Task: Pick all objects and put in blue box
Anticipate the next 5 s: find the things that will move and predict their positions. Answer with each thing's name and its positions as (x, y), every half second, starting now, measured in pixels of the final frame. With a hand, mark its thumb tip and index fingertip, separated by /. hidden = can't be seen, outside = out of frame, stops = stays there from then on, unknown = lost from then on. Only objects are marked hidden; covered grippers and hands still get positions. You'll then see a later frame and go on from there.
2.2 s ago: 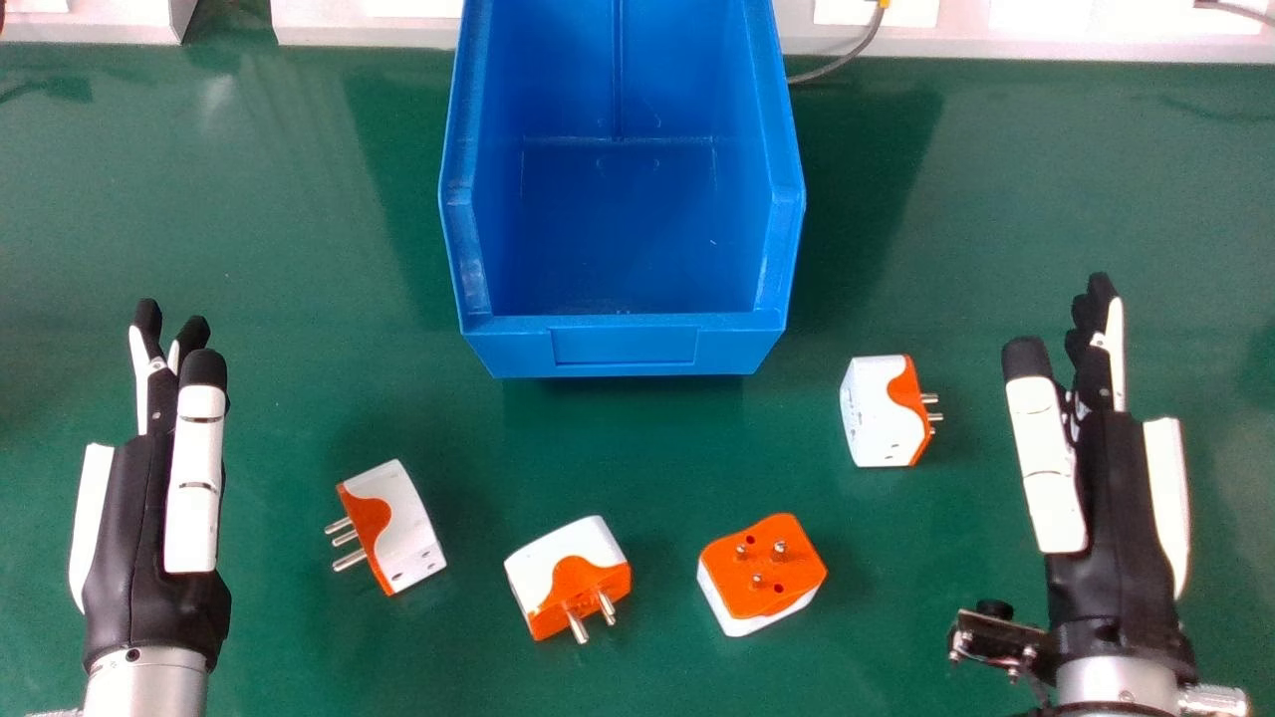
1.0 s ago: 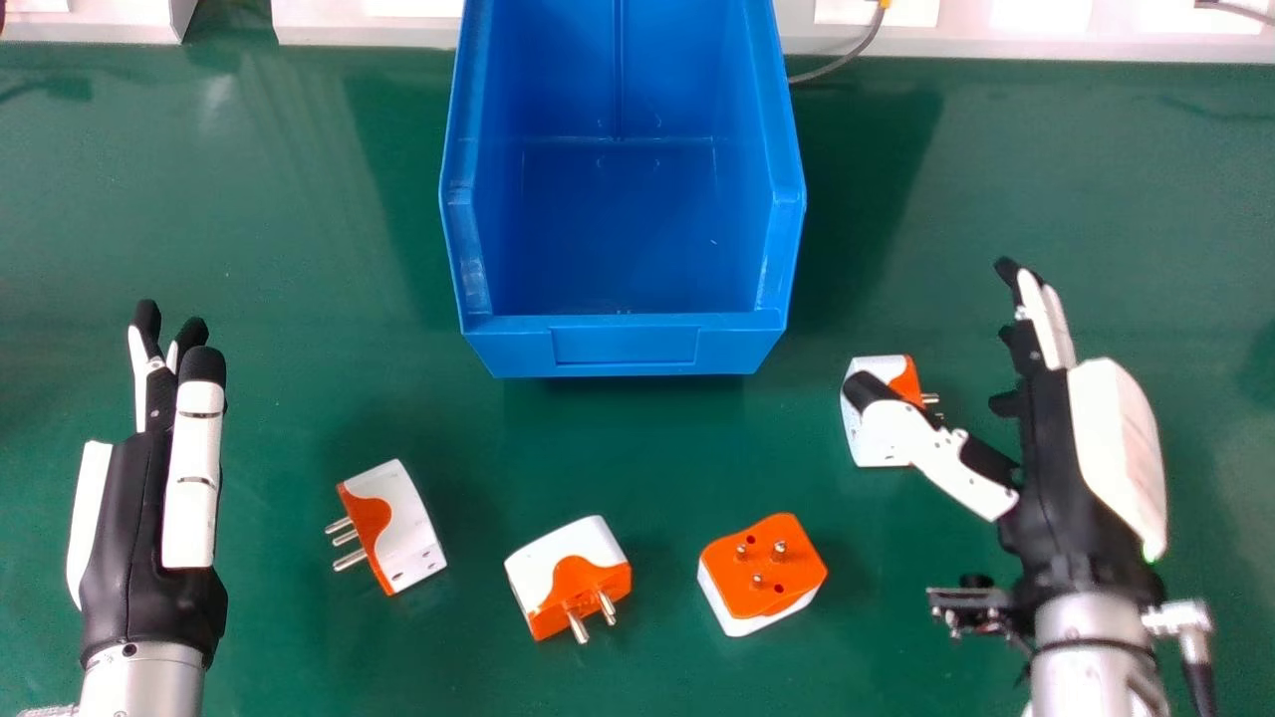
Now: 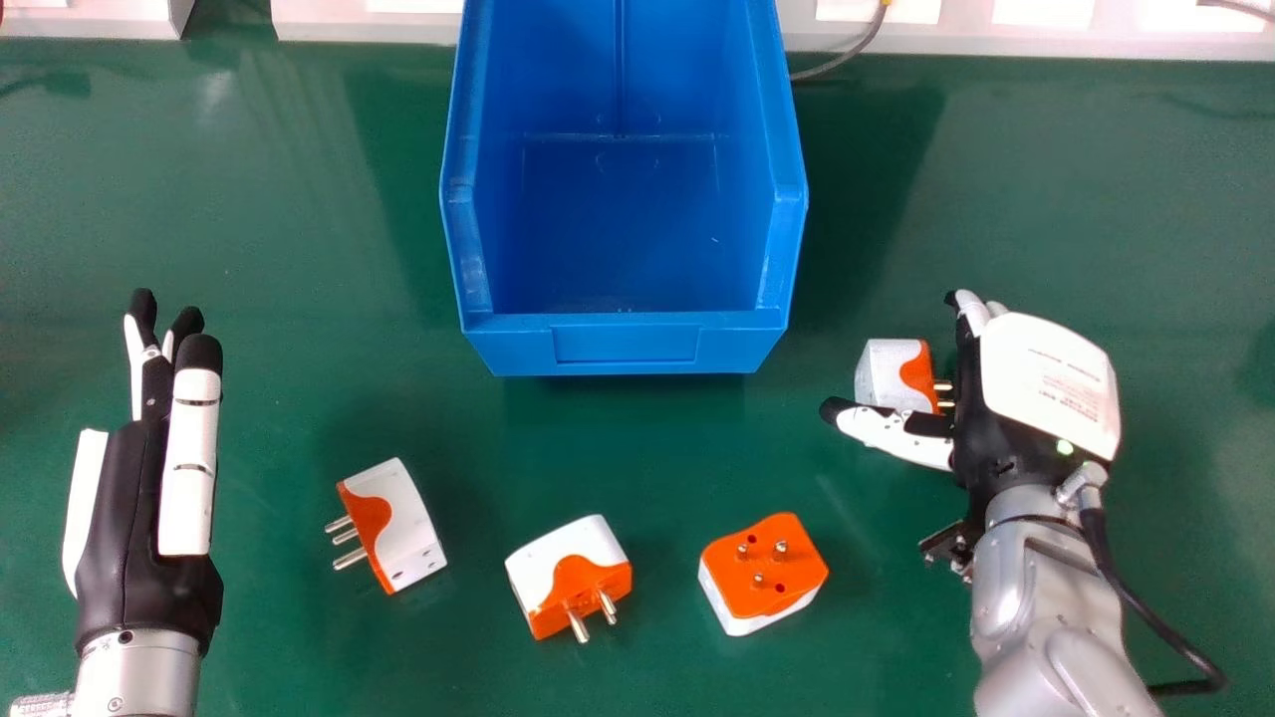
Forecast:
white and orange plug adapter: (898, 386) (908, 378) (918, 374) (923, 400) (913, 408) (825, 398) (730, 326) (681, 219) (635, 134) (606, 137) (588, 193)
right robot hand: (827, 410)/(950, 299) (837, 412)/(946, 297) (863, 428)/(940, 329) (865, 459)/(943, 353) (844, 476)/(928, 347) (756, 485)/(827, 324) (678, 425)/(725, 255) (647, 317)/(681, 153) (618, 231)/(639, 72) (602, 233)/(610, 76) (542, 189)/(568, 24)

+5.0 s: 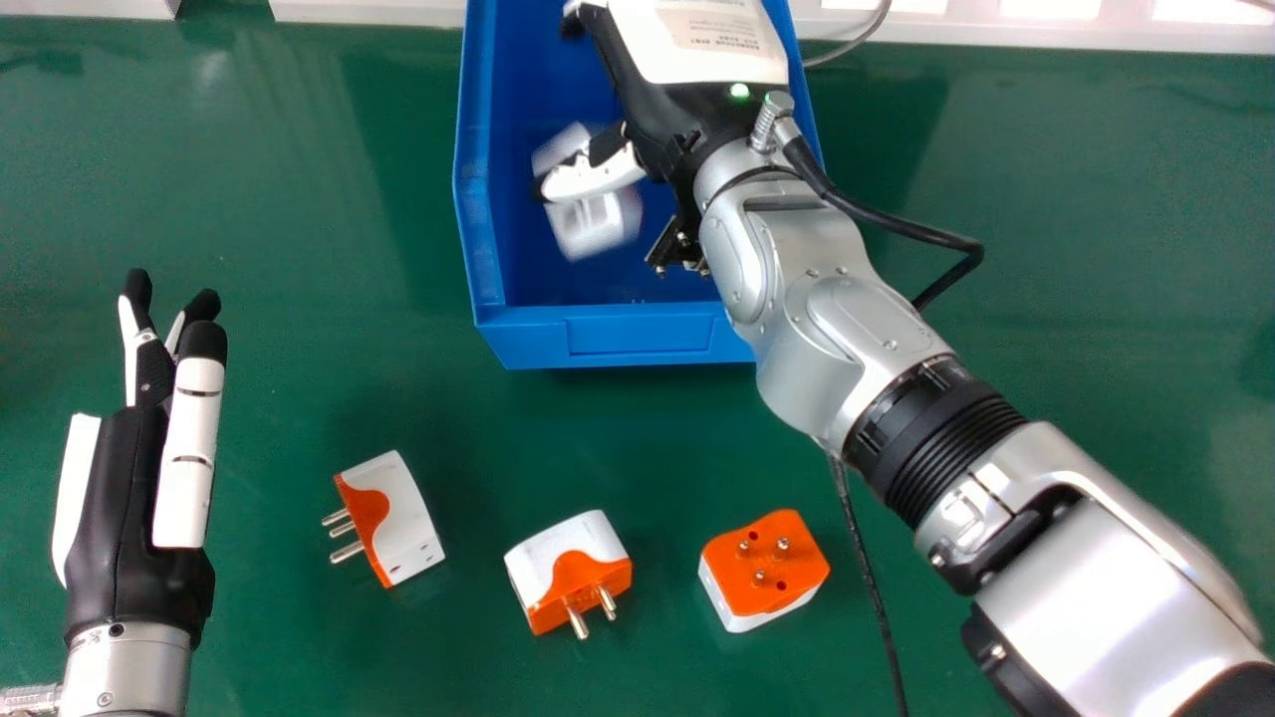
white and orange plug adapter: (588, 193) (622, 216) (655, 240) (689, 263) stops
white and orange plug adapter: (761, 574) (761, 574) (761, 574) (761, 574) (761, 574) (761, 574) (761, 571) (763, 557) (757, 534) (717, 474) (617, 214)
left robot hand: (205, 333)/(207, 297) (201, 333)/(204, 298) (197, 333)/(201, 299) (193, 333)/(197, 301) (190, 333)/(198, 301) (184, 332)/(194, 302) (178, 330)/(186, 300) (173, 327)/(181, 298) (172, 323)/(179, 295) (183, 317)/(189, 289) (189, 314)/(196, 288)
right robot hand: (542, 189)/(568, 24) (578, 282)/(608, 86) (614, 375)/(647, 149) (649, 468)/(687, 211) (722, 585)/(721, 358) (759, 633)/(734, 432) (767, 641)/(734, 459) (768, 620)/(748, 476) (764, 591)/(750, 476) (739, 530)/(707, 408) (629, 279)/(613, 141)

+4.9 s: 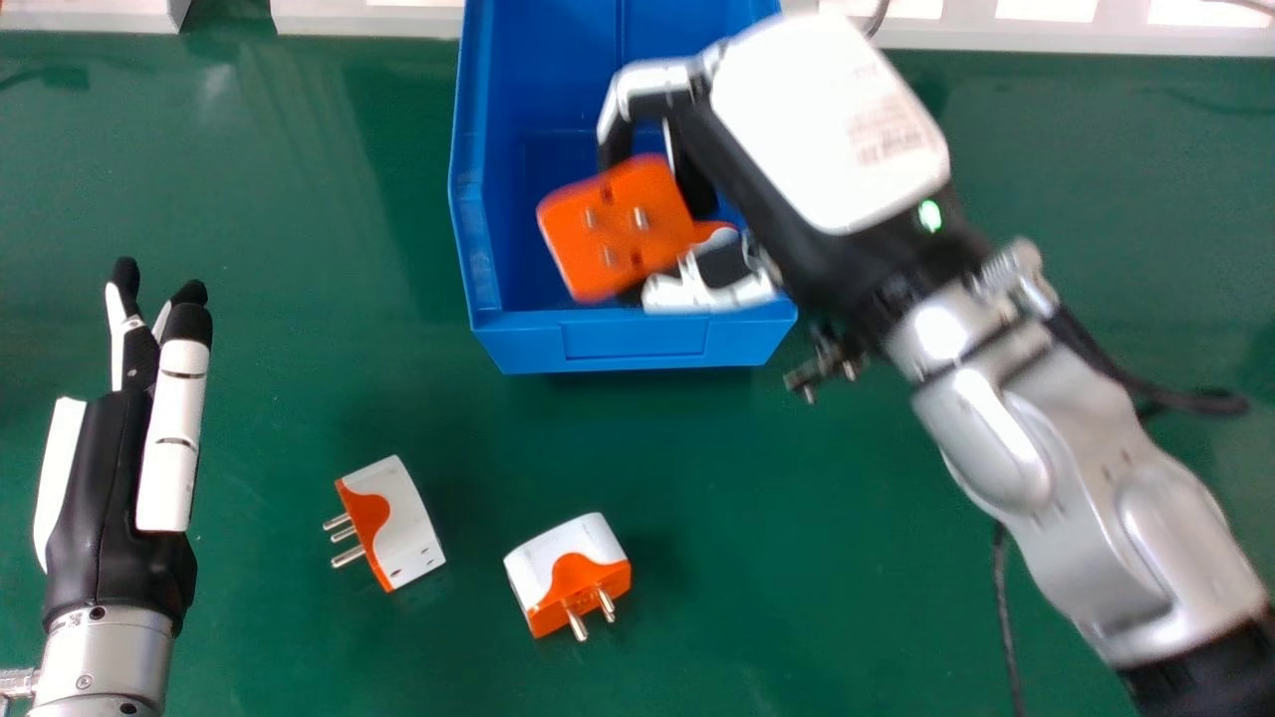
white and orange plug adapter: (616, 229) (630, 117) (630, 189) (626, 216) (591, 212) (588, 219) (604, 213) stops
left robot hand: (189, 315)/(195, 289) (191, 313)/(199, 285) (189, 315)/(197, 287) (198, 320)/(201, 290) (206, 316)/(207, 286) (208, 317)/(207, 288) (210, 326)/(209, 298) (213, 334)/(211, 304) (211, 328)/(209, 295) stops
right robot hand: (626, 295)/(610, 155) (650, 177)/(636, 46) (663, 239)/(630, 120) (667, 264)/(623, 148) (597, 225)/(572, 63) (551, 248)/(569, 18) (566, 433)/(581, 183) (573, 650)/(557, 407) (561, 682)/(520, 478) (573, 673)/(523, 501) (588, 668)/(538, 525)

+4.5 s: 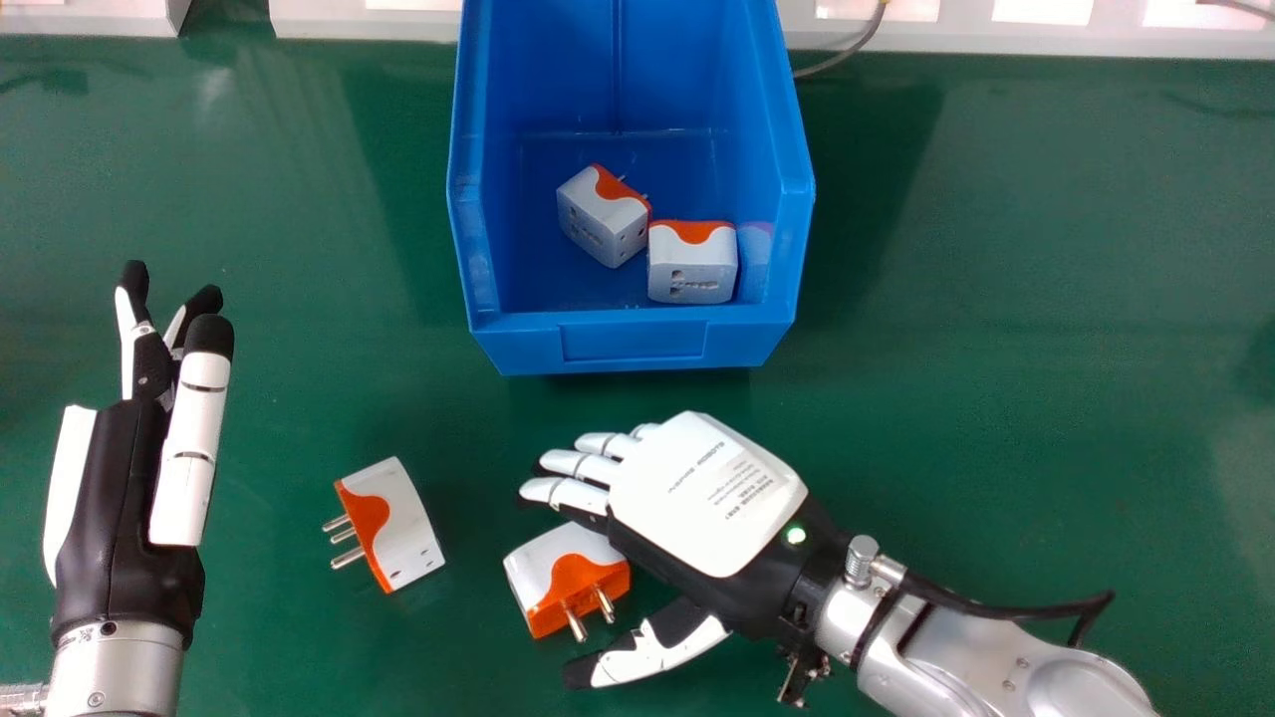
white and orange plug adapter: (604, 213) (604, 213) (604, 213) (604, 213) (604, 213) (604, 213) (604, 213) (611, 205) (623, 192) (633, 189) (635, 189)
white and orange plug adapter: (568, 578) (570, 585) (585, 558) (617, 481) (643, 396) (641, 287) (638, 177) (614, 172) (574, 236) (583, 247) (584, 251)
left robot hand: (209, 325)/(211, 293) (208, 323)/(207, 292) (207, 321)/(204, 289) (206, 316)/(201, 286) (206, 313)/(201, 283) (210, 314)/(207, 283) (214, 314)/(214, 283) (221, 313)/(222, 282) (231, 311)/(229, 281) (230, 306)/(233, 276) (230, 316)/(232, 288)
right robot hand: (572, 673)/(522, 500) (587, 668)/(537, 524) (604, 636)/(562, 505) (626, 564)/(603, 424) (644, 483)/(635, 336) (649, 368)/(635, 224) (654, 253)/(634, 112) (619, 209)/(606, 50) (558, 212)/(561, 20) (527, 188)/(568, 3) (521, 368)/(553, 116)

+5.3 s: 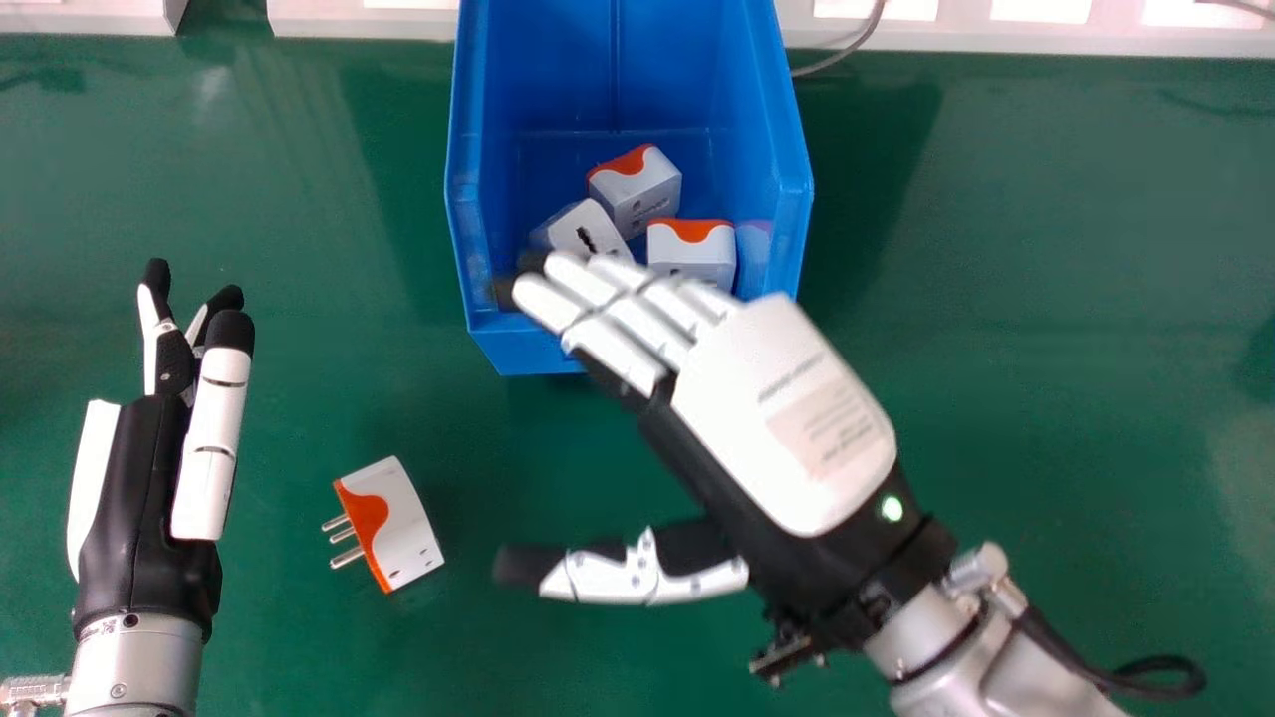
left robot hand: (231, 321)/(231, 293) (219, 321)/(227, 295) (208, 319)/(215, 291) (202, 317)/(206, 288) (207, 309)/(211, 277) (223, 311)/(221, 281) (231, 309)/(234, 278) (243, 306)/(243, 275) (251, 303)/(251, 272) (260, 302)/(263, 271) (269, 301)/(275, 271)
right robot hand: (502, 568)/(498, 291) (450, 695)/(385, 450) (408, 653)/(331, 441) (402, 583)/(338, 394) (428, 590)/(363, 422) (436, 605)/(373, 440) (433, 609)/(374, 447) (426, 606)/(371, 451) (405, 605)/(359, 459) (426, 599)/(363, 470) (458, 592)/(371, 482)

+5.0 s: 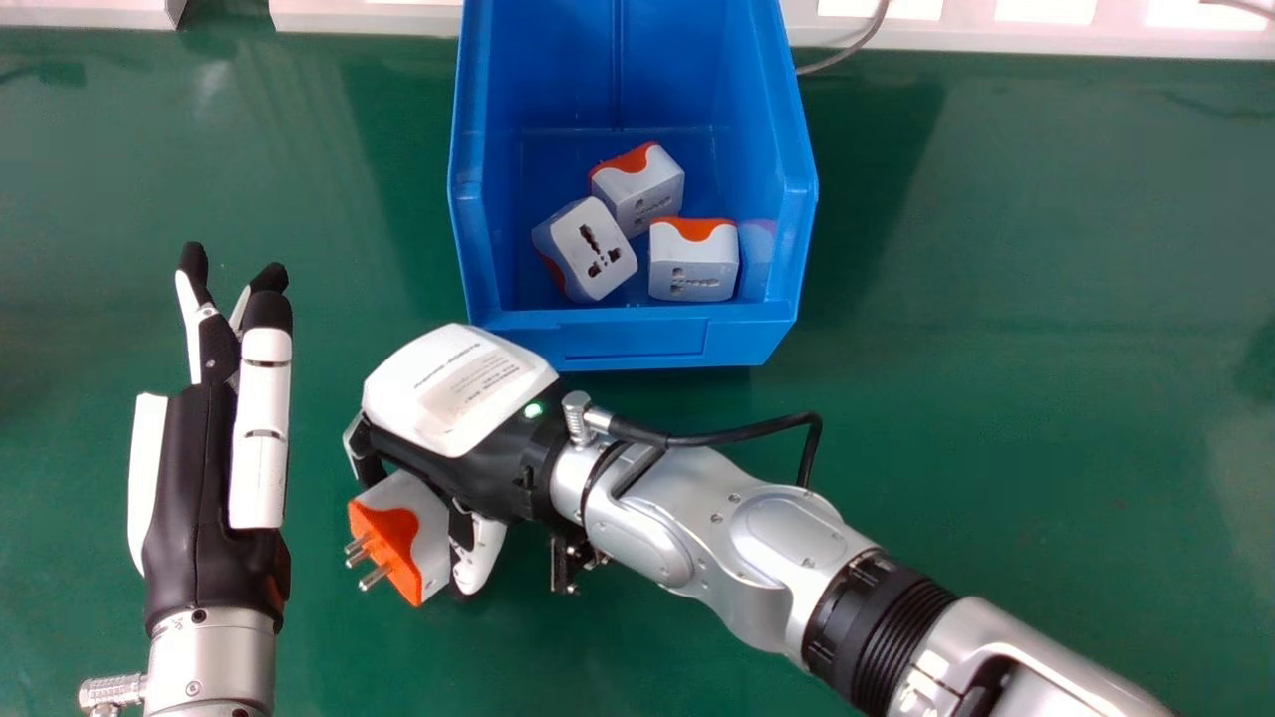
white and orange plug adapter: (402, 538) (456, 508) (509, 478) (556, 331) (601, 155) (610, 120) (611, 121) (629, 132) (657, 149) (686, 166) (694, 177)
left robot hand: (269, 301)/(275, 271) (256, 300)/(260, 271) (244, 299)/(244, 271) (243, 297)/(245, 270) (246, 295)/(250, 269) (254, 298)/(257, 271) (262, 303)/(264, 274) (259, 308)/(261, 278) (250, 313)/(252, 283) (241, 319)/(243, 289) (230, 324)/(234, 296)
right robot hand: (458, 592)/(371, 482) (507, 570)/(422, 446) (556, 548)/(474, 410) (590, 410)/(530, 257) (621, 243)/(588, 76) (633, 203)/(598, 43) (639, 196)/(596, 46) (624, 223)/(603, 47) (596, 272)/(616, 45) (567, 321)/(628, 43) (643, 483)/(710, 209)

